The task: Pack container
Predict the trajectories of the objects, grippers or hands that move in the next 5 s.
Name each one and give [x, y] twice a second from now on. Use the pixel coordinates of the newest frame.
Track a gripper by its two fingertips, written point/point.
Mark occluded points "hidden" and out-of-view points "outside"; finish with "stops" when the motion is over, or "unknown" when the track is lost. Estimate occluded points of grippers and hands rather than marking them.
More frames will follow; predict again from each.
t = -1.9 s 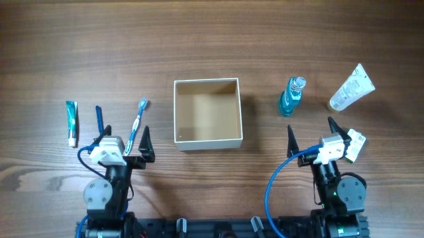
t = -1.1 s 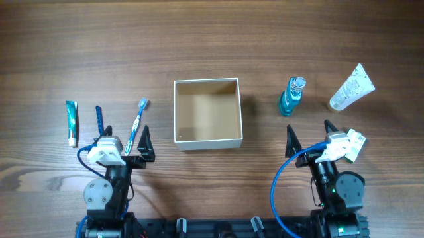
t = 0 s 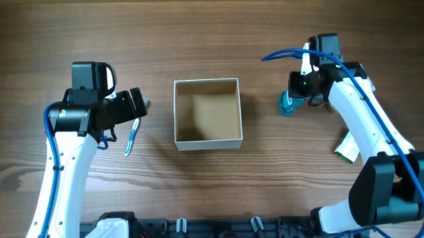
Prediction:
blue mouthwash bottle: [291, 97] [225, 85] [194, 95] stops
white lotion tube: [351, 89] [351, 89] [351, 89] [351, 89] [351, 89] [337, 89] [283, 88] [234, 88] [226, 86] [219, 83] [219, 83]
robot's left gripper: [107, 112]/[142, 103] [99, 121]/[133, 109] [81, 128]/[114, 111] stops
robot's right gripper: [293, 88]/[301, 89] [227, 75]/[239, 72] [191, 84]/[202, 82] [181, 88]/[208, 82] [326, 41]/[372, 46] [346, 75]/[369, 77] [347, 75]/[347, 75] [240, 73]/[241, 73] [219, 73]/[239, 71] [215, 63]/[237, 58] [375, 90]/[400, 113]

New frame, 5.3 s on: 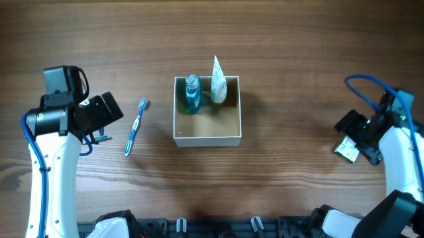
green and white soap packet: [350, 145] [349, 145] [338, 110] hidden hidden [219, 127] stops
blue and white toothbrush: [136, 126] [136, 126] [136, 126] [136, 126] [136, 126] [135, 123] [133, 116] [132, 100] [170, 107] [207, 114] [207, 114]
robot's left gripper: [81, 126]/[114, 110] [81, 126]/[114, 110] [81, 126]/[114, 110] [80, 126]/[114, 110] [81, 123]/[114, 107] [120, 122]/[150, 121] [131, 125]/[143, 125] [133, 98]/[134, 98] [213, 108]/[214, 109] [120, 81]/[156, 91] [88, 124]/[112, 113]
robot's right gripper: [340, 129]/[364, 151] [333, 134]/[357, 152] [337, 125]/[349, 133] [223, 114]/[233, 100] [215, 110]/[241, 86] [291, 86]/[325, 99] stops

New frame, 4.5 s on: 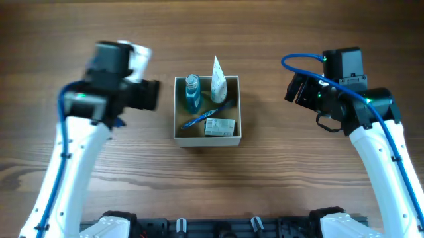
blue razor: [101, 124] [101, 124] [107, 118] [142, 99] [194, 120] stops
small teal toothpaste tube: hidden hidden [72, 123] hidden [72, 123] [72, 123] [74, 122] [116, 88] [152, 92] [168, 103] [165, 102]
robot's left gripper: [120, 81]/[156, 91] [88, 124]/[112, 113] [103, 120]/[105, 120] [162, 88]/[162, 88] [205, 101]/[216, 118] [32, 116]/[60, 101] [74, 128]/[86, 121] [99, 93]/[104, 93] [189, 97]/[189, 97] [158, 98]/[169, 101] [165, 107]/[169, 107]

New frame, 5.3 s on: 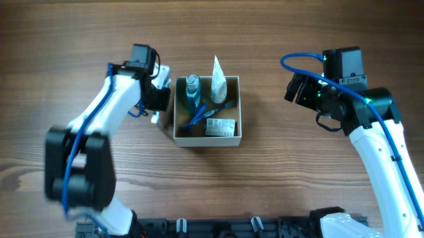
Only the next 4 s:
small teal toothpaste tube: [161, 99] hidden [207, 118] stops
robot's left gripper: [162, 106]/[162, 106] [209, 110]/[209, 110] [171, 80]/[200, 105] [96, 111]/[135, 111] [99, 139]/[138, 137] [99, 139]/[138, 138] [99, 139]/[138, 138] [110, 126]/[145, 128] [110, 126]/[145, 127]
robot's right gripper: [291, 87]/[324, 99] [291, 86]/[324, 98] [289, 63]/[326, 63] [281, 102]/[319, 98] [294, 136]/[332, 135] [293, 125]/[329, 120] stops

